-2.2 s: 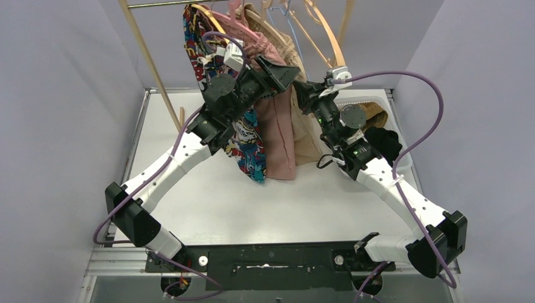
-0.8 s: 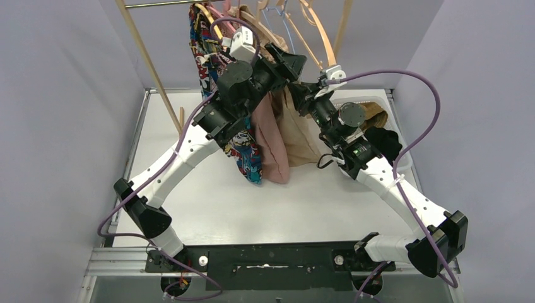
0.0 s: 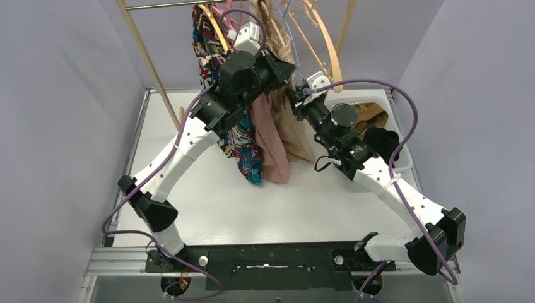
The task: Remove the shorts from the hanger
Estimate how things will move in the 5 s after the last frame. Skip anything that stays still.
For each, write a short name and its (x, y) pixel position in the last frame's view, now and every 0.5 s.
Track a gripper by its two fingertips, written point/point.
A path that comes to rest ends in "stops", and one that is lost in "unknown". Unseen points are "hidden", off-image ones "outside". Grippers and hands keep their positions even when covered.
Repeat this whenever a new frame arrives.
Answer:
tan shorts: (283, 84) (283, 84) (281, 84) (280, 86) (288, 117) (296, 145) (294, 151) (290, 151) (288, 154) (288, 155) (292, 157)
beige wooden hanger: (273, 38) (275, 36) (276, 35) (277, 39) (276, 82) (282, 117) (282, 125) (280, 129) (282, 134) (283, 136) (290, 143)
robot's left gripper: (291, 66)/(292, 66) (289, 65)/(290, 64) (286, 58)/(287, 58) (287, 65)/(288, 65) (286, 92)/(296, 94) (295, 127)/(307, 131) (280, 145)/(295, 145) (277, 139)/(292, 137) (272, 122)/(287, 117) (269, 131)/(285, 127) (285, 131)/(290, 130)
robot's right gripper: (288, 88)/(289, 87) (283, 87)/(285, 86) (278, 83)/(280, 81) (277, 89)/(279, 87) (292, 107)/(294, 105) (306, 142)/(307, 141) (306, 155)/(307, 153) (303, 161)/(305, 159) (302, 166)/(303, 165) (304, 166)/(306, 164) (307, 170)/(308, 169)

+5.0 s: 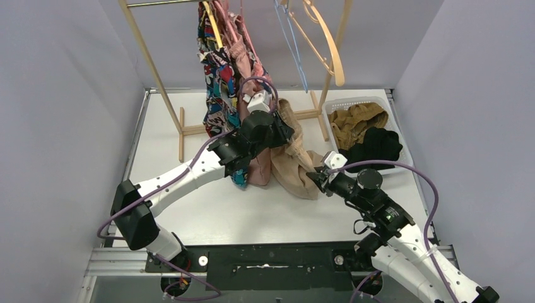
tan shorts: (293, 157) (288, 157) (284, 156) (279, 156) (275, 166) (271, 176) (267, 182) (264, 186) (262, 185) stops
beige wooden hanger: (291, 144) (285, 135) (279, 125) (273, 116) (277, 132) (281, 148) (281, 163) (275, 178) (270, 180) (273, 173) (277, 166)
robot's left gripper: (287, 131)/(290, 130) (294, 132)/(294, 132) (285, 141)/(285, 141) (262, 131)/(262, 131) (258, 133)/(259, 133) (261, 155)/(261, 155) (263, 173)/(263, 173) (260, 184)/(260, 184) (266, 181)/(269, 187) (266, 182)/(266, 182) (263, 175)/(263, 176)
robot's right gripper: (308, 171)/(309, 170) (304, 182)/(311, 170) (310, 174)/(326, 158) (308, 164)/(325, 151) (309, 160)/(327, 148) (310, 160)/(328, 148) (297, 166)/(313, 152) (292, 175)/(295, 170) (295, 180)/(295, 179) (295, 175)/(302, 165) (312, 151)/(314, 150)

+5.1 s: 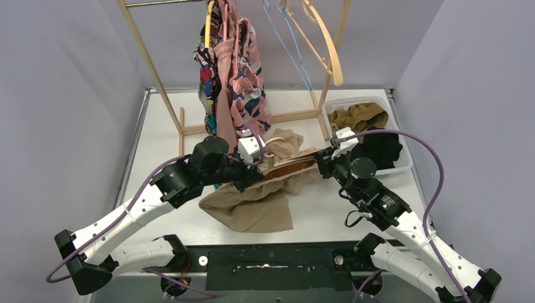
beige wooden hanger: (278, 164) (279, 160) (283, 157) (287, 156) (279, 157) (278, 161) (276, 164) (284, 163) (294, 161) (305, 159) (307, 157)
robot's left gripper: (263, 174)/(263, 174) (256, 168)/(256, 168) (257, 165)/(257, 165) (261, 163)/(261, 163) (260, 163)/(260, 163) (257, 167)/(257, 167) (262, 169)/(262, 170) (263, 169)/(264, 170) (252, 170)/(264, 182) (250, 177)/(261, 190) (257, 183)/(261, 190)
robot's right gripper: (317, 150)/(318, 150) (331, 145)/(332, 145) (324, 150)/(335, 148) (335, 150)/(355, 148) (327, 153)/(349, 149) (315, 152)/(330, 144) (291, 138)/(300, 145) (292, 140)/(292, 142) (318, 133)/(318, 135) (326, 132)/(326, 133) (323, 132)/(323, 134)

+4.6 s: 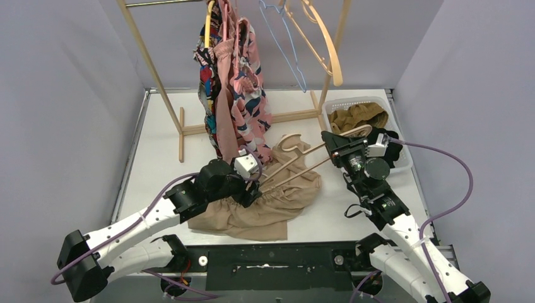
beige wooden hanger: (308, 158) (307, 157) (299, 145) (288, 128) (275, 109) (259, 84) (250, 58) (253, 41) (256, 31) (259, 25) (262, 24)
robot's left gripper: (251, 179)/(260, 191) (258, 185)/(263, 193) (260, 191)/(261, 191) (250, 183)/(251, 183) (262, 156)/(263, 157) (260, 140)/(261, 140) (259, 111)/(259, 111) (257, 84)/(257, 84) (261, 81)/(262, 81) (264, 78)/(265, 78) (271, 75)/(271, 75)
robot's right gripper: (324, 132)/(324, 134) (323, 131)/(323, 132) (325, 127)/(326, 134) (340, 128)/(344, 137) (341, 129)/(347, 139) (341, 130)/(347, 140) (338, 131)/(346, 140) (338, 131)/(345, 140) stops

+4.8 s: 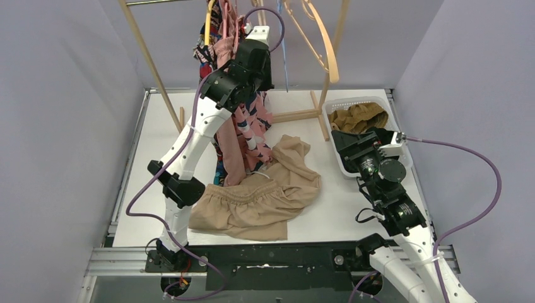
beige wooden hanger: (261, 23) (263, 25) (272, 34) (271, 27) (271, 28) (270, 36) (265, 47) (261, 57) (257, 68) (254, 74) (253, 74)
robot's left gripper: (267, 76)/(267, 76) (272, 75)/(273, 75) (271, 75)/(272, 75) (271, 69)/(271, 69) (271, 79)/(271, 79) (268, 85)/(268, 85) (265, 97)/(266, 97) (265, 120)/(265, 120) (262, 127)/(263, 127) (265, 128)/(265, 128) (269, 125)/(270, 125)
robot's right gripper: (334, 131)/(342, 141) (334, 131)/(342, 140) (334, 131)/(342, 140) (336, 131)/(344, 140) (336, 131)/(344, 140) (307, 139)/(322, 135) (268, 159)/(284, 140) (271, 142)/(288, 129) (261, 145)/(275, 132) (264, 134)/(273, 127) (268, 130)/(270, 129)

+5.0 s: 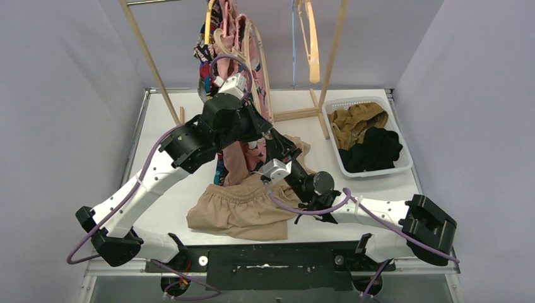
beige wooden hanger: (253, 74) (249, 77) (253, 79) (267, 56) (283, 44) (289, 35) (283, 35) (279, 35) (278, 36) stops
robot's left gripper: (269, 125)/(270, 125) (271, 124)/(282, 123) (269, 122)/(282, 126) (259, 157)/(268, 161) (265, 157)/(274, 161) (265, 162)/(275, 166) (259, 164)/(271, 169) (241, 167)/(258, 174) (217, 168)/(237, 173) (214, 170)/(234, 175) (223, 183)/(241, 183)
robot's right gripper: (268, 130)/(270, 129) (278, 128)/(280, 127) (289, 120)/(290, 119) (297, 103)/(298, 102) (302, 85)/(303, 85) (299, 66)/(301, 66) (290, 75)/(305, 73) (292, 107)/(319, 95) (275, 180)/(292, 164) (267, 190)/(273, 184) (295, 192)/(296, 192)

